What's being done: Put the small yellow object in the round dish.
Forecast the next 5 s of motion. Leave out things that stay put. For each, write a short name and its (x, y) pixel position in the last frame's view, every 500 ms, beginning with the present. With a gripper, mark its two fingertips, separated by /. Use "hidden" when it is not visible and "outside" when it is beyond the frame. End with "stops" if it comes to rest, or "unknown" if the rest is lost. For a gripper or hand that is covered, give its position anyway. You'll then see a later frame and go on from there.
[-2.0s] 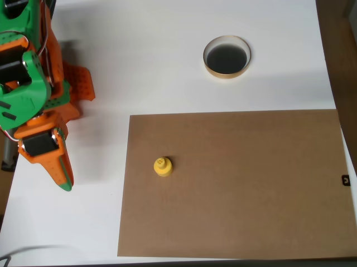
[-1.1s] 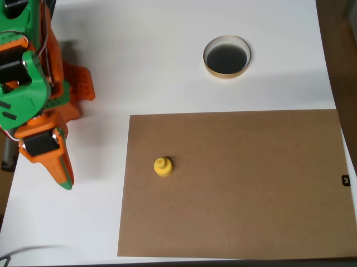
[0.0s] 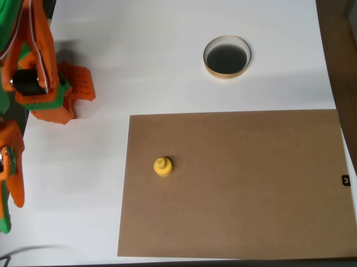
small yellow bottle-shaped object: (163, 167) (163, 167) (163, 167) (163, 167) (163, 167) (163, 167) (163, 167) (162, 167) (160, 165) (163, 166) (172, 146)
gripper: (19, 211)/(9, 229) (51, 208)/(53, 230) (80, 211)/(91, 237) (122, 187)/(143, 206) (141, 167)/(165, 181) (146, 159)/(169, 171) (149, 157)/(170, 168) (153, 161)/(174, 171) (153, 164)/(162, 169) (155, 164)/(165, 169) (165, 146)/(177, 147)

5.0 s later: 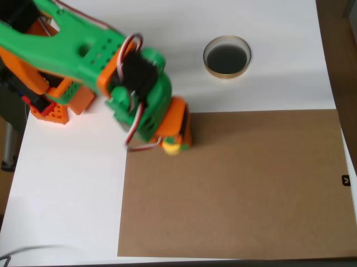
small yellow bottle-shaped object: (172, 146) (195, 92) (213, 62) (228, 46) (230, 51) (227, 58) stops
gripper: (165, 146)/(177, 147) (188, 94)/(200, 91) (202, 69)/(212, 65) (222, 54)/(232, 49) (224, 58)/(234, 54) (219, 60)/(232, 55) (217, 62)/(238, 52) (184, 90)/(207, 79) (137, 146)/(162, 140) (100, 191)/(118, 200) (56, 207)/(58, 223)

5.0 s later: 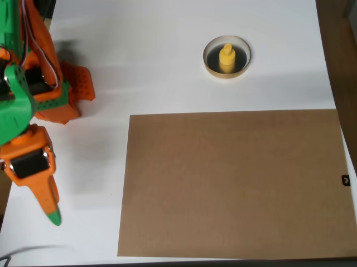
gripper: (56, 207)/(58, 223) (57, 198)/(53, 216) (64, 191)/(63, 195) (52, 197)/(51, 199) (59, 196)/(57, 201) (45, 201)/(45, 201) stops

